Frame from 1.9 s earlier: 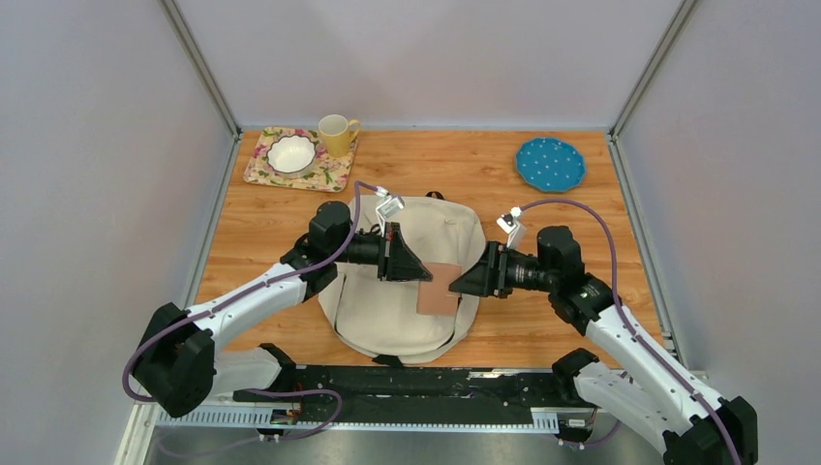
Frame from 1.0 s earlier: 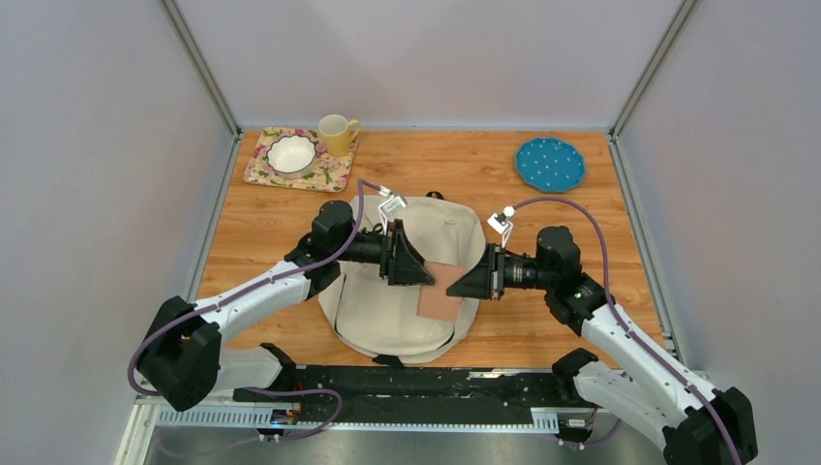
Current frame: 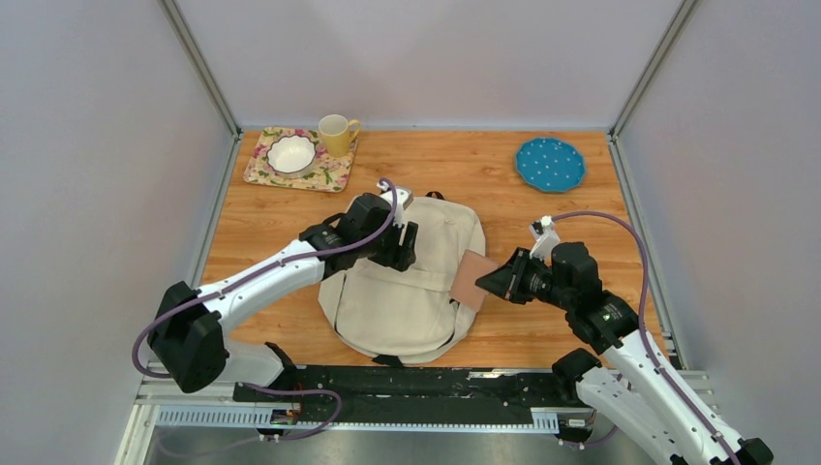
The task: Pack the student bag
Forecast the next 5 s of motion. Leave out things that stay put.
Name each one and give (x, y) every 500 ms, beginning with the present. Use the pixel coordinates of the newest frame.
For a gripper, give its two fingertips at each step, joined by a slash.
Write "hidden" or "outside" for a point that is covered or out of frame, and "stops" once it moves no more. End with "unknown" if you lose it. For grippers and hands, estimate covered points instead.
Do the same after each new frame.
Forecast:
robot's left gripper: (391, 248)/(414, 258) (386, 229)/(406, 248) (384, 244)/(397, 267) (387, 255)/(399, 280) (390, 257)/(398, 272) (385, 246)/(394, 258) (390, 254)/(401, 274) (404, 249)/(416, 270) (418, 252)/(431, 274) (415, 238)/(430, 255) (411, 250)/(414, 253)

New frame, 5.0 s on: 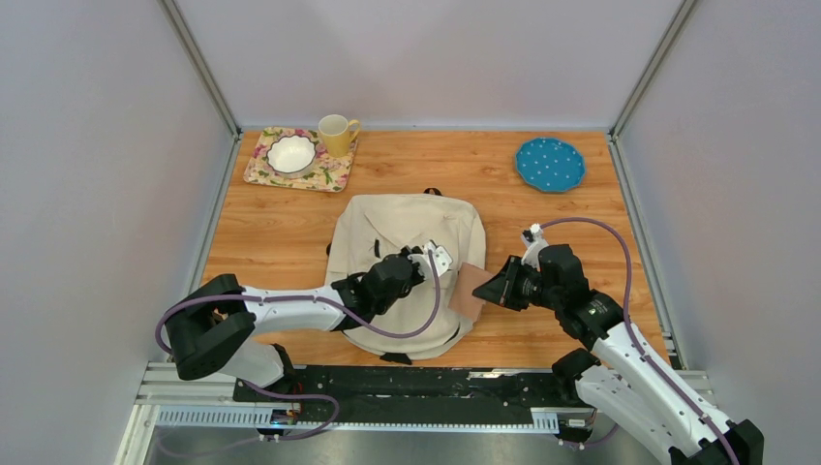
brown wallet: (471, 293) (456, 291) (441, 288) (443, 284) (428, 283) (432, 263) hidden hidden hidden hidden hidden
robot's left gripper: (412, 251)/(413, 253) (421, 243)/(421, 243) (426, 249)/(426, 249) (423, 251)/(423, 251) (422, 251)/(422, 251) (425, 253)/(425, 253) (430, 252)/(430, 252) (427, 247)/(427, 247) (422, 248)/(422, 248) stops
robot's right gripper: (475, 293)/(476, 293) (457, 289)/(458, 289) (444, 286)/(444, 287) (449, 283)/(449, 284) (432, 281)/(432, 282) (439, 261)/(439, 262) (435, 256)/(436, 257) (429, 236)/(430, 239) (436, 247)/(437, 250) (424, 235)/(424, 235) (413, 235)/(414, 236)

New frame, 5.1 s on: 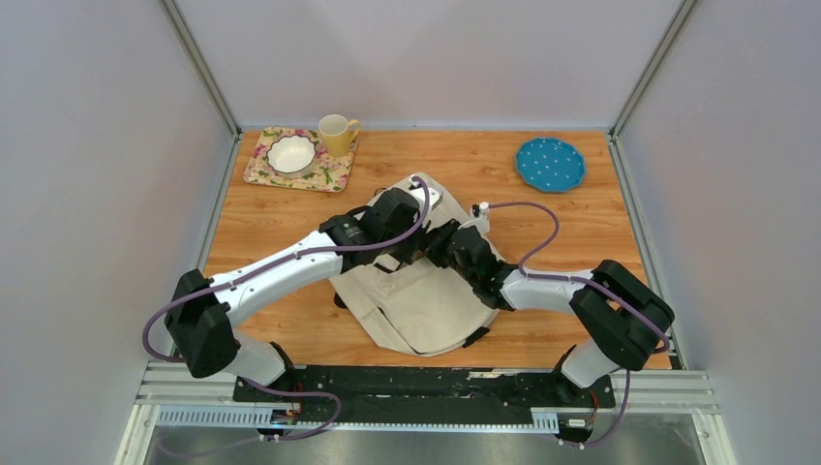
robot's left gripper: (417, 248)/(417, 248) (417, 245)/(417, 245) (417, 249)/(417, 249) (417, 249)/(417, 249) (414, 252)/(415, 252) (409, 261)/(423, 271) (406, 268)/(421, 280) (417, 272)/(430, 285) (397, 252)/(415, 267) (396, 281)/(411, 296) (396, 270)/(412, 285)
robot's right gripper: (413, 236)/(414, 237) (411, 240)/(419, 245) (422, 243)/(422, 243) (421, 253)/(421, 253) (418, 247)/(421, 249) (458, 254)/(466, 258) (455, 256)/(463, 259) (454, 257)/(462, 260) (453, 258)/(461, 261) (448, 263)/(456, 267) (446, 267)/(454, 270)

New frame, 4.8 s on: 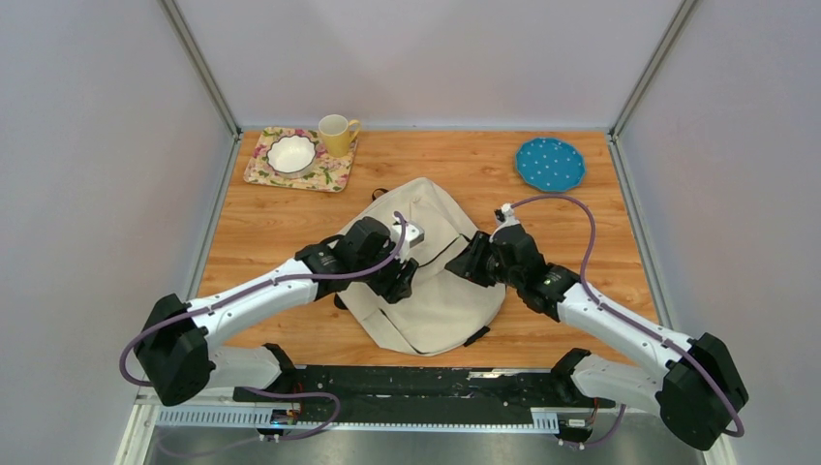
robot's left gripper: (396, 278)/(411, 293) (399, 266)/(414, 280) (402, 272)/(416, 286) (415, 285)/(417, 289) (414, 288)/(414, 288) (407, 290)/(407, 290) (406, 288)/(406, 288) (401, 290)/(401, 290) (378, 259)/(397, 277) (341, 288)/(366, 290) (350, 295)/(374, 293)
robot's right gripper: (447, 265)/(455, 269) (445, 269)/(452, 273) (444, 270)/(452, 273) (442, 265)/(449, 267) (430, 253)/(431, 253) (434, 250)/(435, 250) (415, 258)/(415, 258) (445, 247)/(448, 247) (469, 235)/(484, 237) (466, 249)/(480, 251) (462, 258)/(476, 260)

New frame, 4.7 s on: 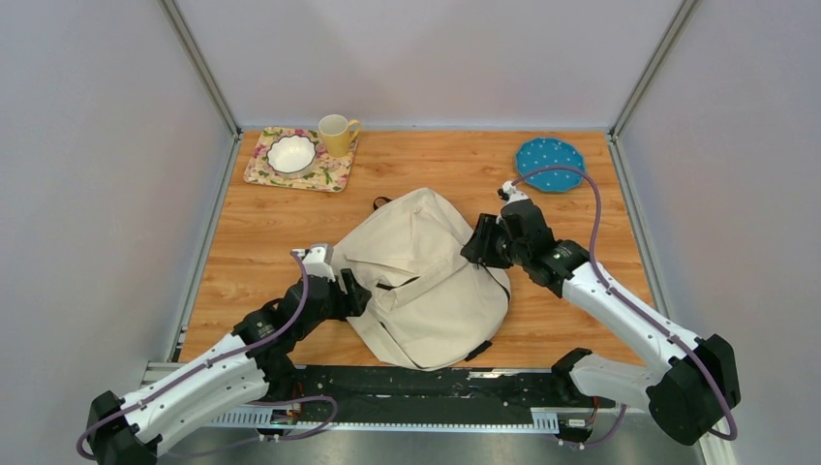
robot's left gripper: (346, 292)/(370, 291) (353, 294)/(374, 290) (360, 289)/(367, 287) (361, 278)/(361, 278) (361, 265)/(361, 265) (365, 265)/(365, 265) (366, 265)/(366, 265) (367, 265)/(367, 265) (367, 265)/(367, 265) (367, 265)/(367, 265) (363, 272)/(373, 271)
robot's right gripper: (463, 252)/(477, 254) (459, 260)/(473, 262) (458, 264)/(472, 266) (458, 265)/(472, 267) (445, 265)/(460, 265) (388, 267)/(400, 260) (386, 262)/(397, 252) (383, 269)/(393, 260) (389, 267)/(396, 261) (393, 264)/(393, 264) (400, 261)/(400, 261)

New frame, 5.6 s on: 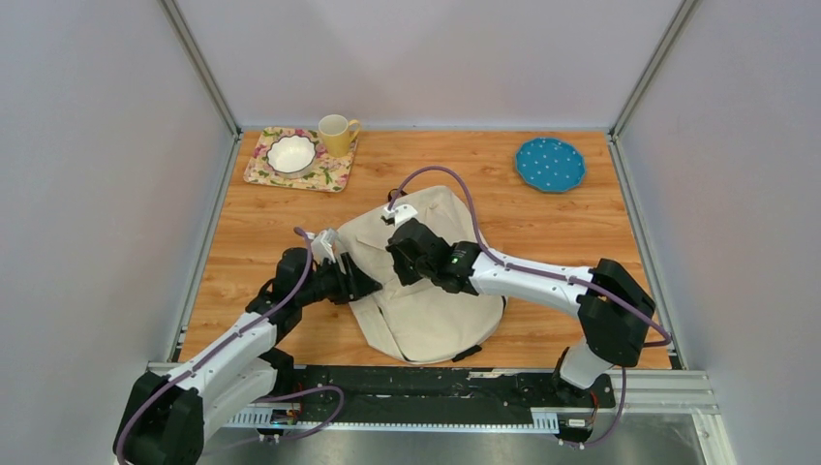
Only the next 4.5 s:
robot's left gripper: (369, 288)/(381, 285) (371, 287)/(371, 287) (363, 286)/(363, 286) (361, 287)/(361, 287) (362, 287)/(362, 287) (337, 280)/(358, 279) (343, 308)/(362, 304) (368, 276)/(386, 272) (345, 263)/(368, 262) (342, 292)/(365, 291)
robot's right gripper: (397, 268)/(397, 268) (410, 261)/(410, 261) (442, 258)/(442, 258) (465, 251)/(465, 251) (471, 255)/(480, 256) (490, 261)/(513, 268) (474, 289)/(493, 297) (469, 300)/(482, 306) (486, 275)/(507, 284) (485, 290)/(507, 299)

